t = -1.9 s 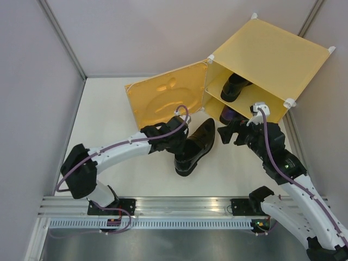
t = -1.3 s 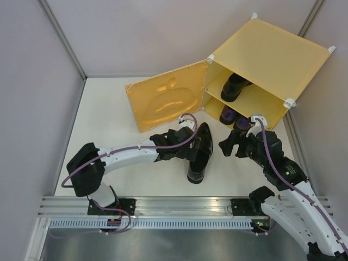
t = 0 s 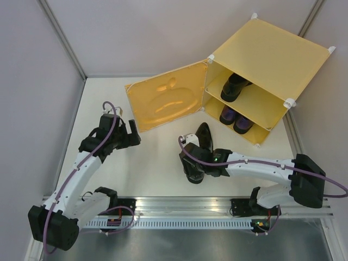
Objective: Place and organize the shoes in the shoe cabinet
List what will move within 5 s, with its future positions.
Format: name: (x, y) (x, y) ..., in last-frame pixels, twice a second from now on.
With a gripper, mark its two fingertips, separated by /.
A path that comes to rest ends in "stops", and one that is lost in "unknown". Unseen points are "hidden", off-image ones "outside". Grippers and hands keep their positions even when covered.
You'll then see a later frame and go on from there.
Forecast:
black leather shoe: (200, 153) (200, 146) (203, 135) (223, 125) (241, 115) (250, 104) (251, 100) (251, 102) (252, 104) stops
yellow cabinet door: (167, 96) (167, 96) (167, 96) (167, 96) (167, 96) (167, 96) (167, 96) (167, 98) (169, 104) (175, 109) (185, 113)
robot's left gripper: (122, 143)/(139, 139) (115, 140)/(133, 136) stops
robot's right gripper: (185, 171)/(192, 168) (186, 171)/(186, 171) (191, 155)/(191, 155) (209, 143)/(209, 143) (224, 127)/(224, 127) (233, 110)/(233, 110) (233, 103)/(243, 104) (229, 104)/(247, 105) (226, 106)/(245, 105) (226, 109)/(245, 105) (226, 112)/(243, 104)

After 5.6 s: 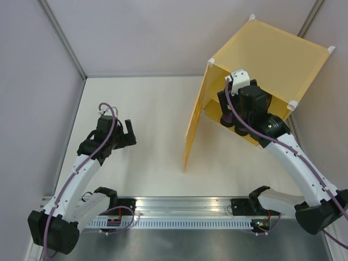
yellow cabinet door: (195, 117) (208, 119) (182, 108) (167, 93) (171, 79) (174, 74) (172, 76) stops
robot's left gripper: (116, 142)/(134, 138) (131, 141)/(148, 140) (134, 138)/(148, 141) (134, 137)/(147, 139) (147, 122)/(161, 123) (149, 120)/(164, 120) (146, 119)/(162, 120) stops
robot's right gripper: (225, 101)/(245, 94) (219, 113)/(238, 111) (180, 119)/(197, 113) (190, 114)/(209, 112) (223, 120)/(244, 126) (233, 118)/(253, 125) (235, 112)/(252, 119) (239, 109)/(255, 116) (242, 106)/(258, 112) (242, 101)/(258, 108) (244, 98)/(259, 105)

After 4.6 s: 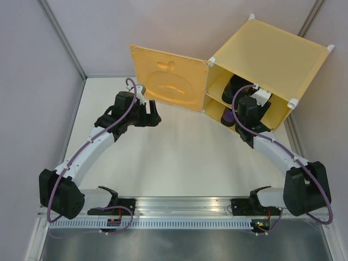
yellow cabinet door: (170, 78) (170, 77) (171, 77) (171, 77) (171, 77) (171, 77) (171, 77) (171, 77) (171, 77) (170, 79) (167, 87)
robot's left gripper: (145, 119)/(160, 119) (144, 119)/(160, 119) (144, 119)/(160, 119) (144, 119)/(160, 119) (144, 119)/(160, 119) (144, 118)/(160, 119) (138, 92)/(156, 91) (149, 40)/(168, 38) (158, 41)/(175, 45) (164, 48)/(179, 56) (161, 61)/(175, 70)
robot's right gripper: (243, 100)/(258, 107) (244, 97)/(259, 105) (241, 98)/(258, 106) (239, 99)/(256, 106) (239, 104)/(257, 111) (233, 116)/(252, 120) (224, 122)/(241, 117) (221, 134)/(235, 125) (219, 136)/(233, 127) stops

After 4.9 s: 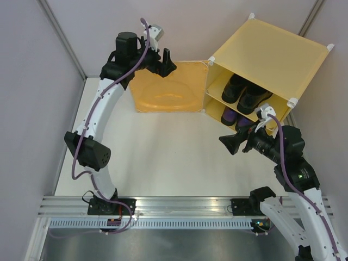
yellow cabinet door: (167, 86) (169, 99) (177, 108) (190, 114) (223, 117) (237, 110) (247, 104) (246, 106) stops
robot's left gripper: (162, 58)/(176, 67) (141, 78)/(158, 87) (115, 106)/(134, 108) (157, 124)/(172, 131) (214, 118)/(230, 126) (227, 99)/(245, 104) (225, 87)/(244, 89) (219, 92)/(238, 94) (161, 114)/(180, 116) (105, 140)/(122, 140) (103, 150)/(120, 149)
robot's right gripper: (220, 137)/(235, 128) (226, 134)/(243, 125) (259, 125)/(282, 122) (263, 125)/(286, 124) (265, 128)/(289, 127) (264, 129)/(288, 128) (264, 131)/(287, 131) (269, 134)/(293, 134) (280, 143)/(305, 144) (288, 156)/(312, 157) (281, 158)/(304, 158)

